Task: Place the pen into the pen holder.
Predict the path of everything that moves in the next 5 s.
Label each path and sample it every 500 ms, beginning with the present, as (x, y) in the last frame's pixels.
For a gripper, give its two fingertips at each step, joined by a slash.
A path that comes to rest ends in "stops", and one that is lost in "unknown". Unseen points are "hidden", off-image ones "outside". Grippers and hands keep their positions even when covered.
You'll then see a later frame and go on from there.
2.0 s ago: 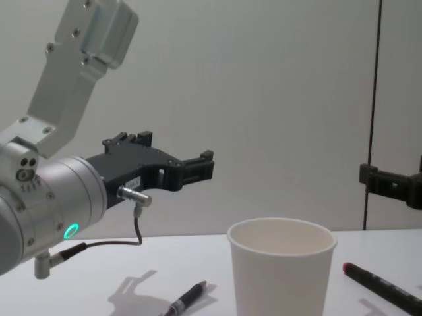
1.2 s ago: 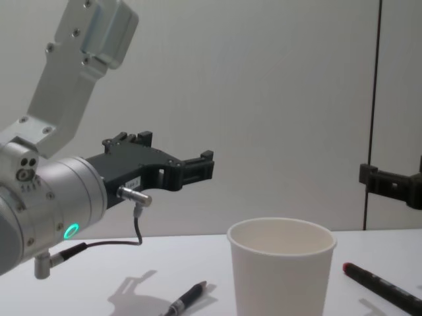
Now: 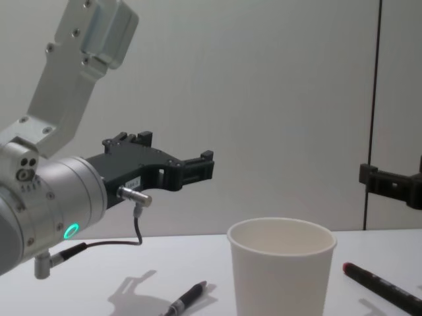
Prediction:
right gripper: (364, 174)/(421, 165) (360, 175)/(417, 165) (341, 177)/(396, 166) (315, 178)/(363, 166) (303, 177)/(346, 166) (310, 199)/(352, 187) (329, 237)/(370, 223) (363, 280)/(405, 262) (357, 283)/(400, 266) (351, 287)/(394, 271) (356, 287)/(393, 272)

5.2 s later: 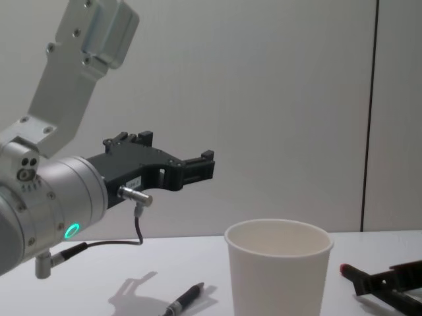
black marker with red ends: (389, 294) (389, 294) (389, 294) (389, 294) (390, 294) (390, 294) (386, 277) (379, 250) (373, 223) (363, 159) (342, 143)
right gripper: (357, 287)/(393, 273) (359, 287)/(393, 273) (361, 287)/(392, 274) (364, 288)/(391, 275) (367, 288)/(389, 276) (369, 288)/(384, 279) (364, 270)/(375, 263) (354, 239)/(364, 233) (344, 208)/(353, 203) (336, 143)/(345, 138) (315, 126)/(324, 122)

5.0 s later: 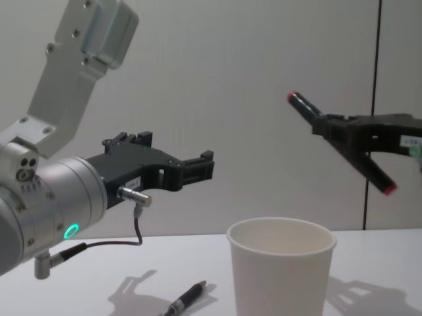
black marker with red ends: (342, 143) (302, 148) (269, 133) (257, 168) (255, 237) (306, 264) (282, 263) (306, 267) (298, 267) (290, 267) (290, 267)
white paper cup: (282, 276) (282, 276) (282, 276) (281, 276) (279, 275) (304, 283) stops
left gripper: (146, 140)/(209, 163) (146, 140)/(209, 163) (146, 140)/(209, 163) (146, 140)/(209, 163) (146, 140)/(209, 163) (146, 140)/(209, 163) (146, 140)/(209, 163) (146, 140)/(209, 163) (146, 140)/(209, 163) (146, 140)/(209, 163) (144, 149)/(206, 171)
right gripper: (315, 126)/(324, 122) (275, 129)/(284, 124) (242, 111)/(250, 107) (229, 125)/(238, 121) (224, 146)/(233, 145) (219, 147)/(232, 146) (242, 138)/(253, 138) (284, 131)/(296, 132) outside outside outside

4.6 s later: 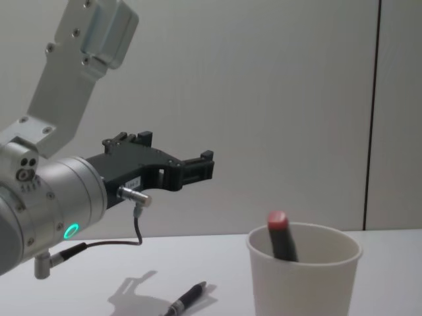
left gripper: (146, 140)/(209, 163) (143, 151)/(206, 174) (140, 170)/(203, 190) (138, 197)/(203, 214) (139, 217)/(204, 234) (137, 233)/(204, 250) (136, 250)/(203, 267) (136, 270)/(203, 287) (136, 288)/(204, 304) (136, 297)/(203, 311) (139, 302)/(202, 315)

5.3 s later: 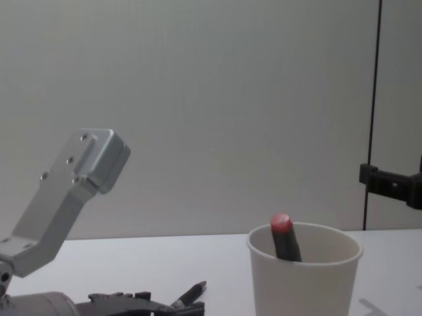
left gripper: (144, 301)/(199, 315) (158, 303)/(183, 313) (166, 303)/(172, 307) (166, 303)/(172, 307) (164, 298)/(171, 301) (154, 244)/(162, 246) (146, 210)/(161, 213) (134, 196)/(172, 204) (123, 200)/(185, 211) (121, 232)/(187, 244) (116, 259)/(181, 276)

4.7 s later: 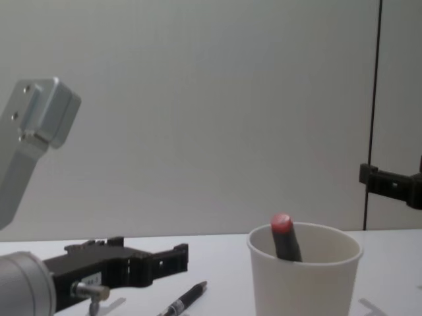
left gripper: (117, 246)/(183, 257) (116, 268)/(180, 288) (119, 289)/(184, 310) (123, 306)/(188, 315) (126, 314)/(189, 315) (129, 315)/(187, 315) (134, 315)/(182, 315) (139, 315)/(177, 315) (143, 315)/(172, 315) (149, 315)/(167, 315) (153, 315)/(165, 315)

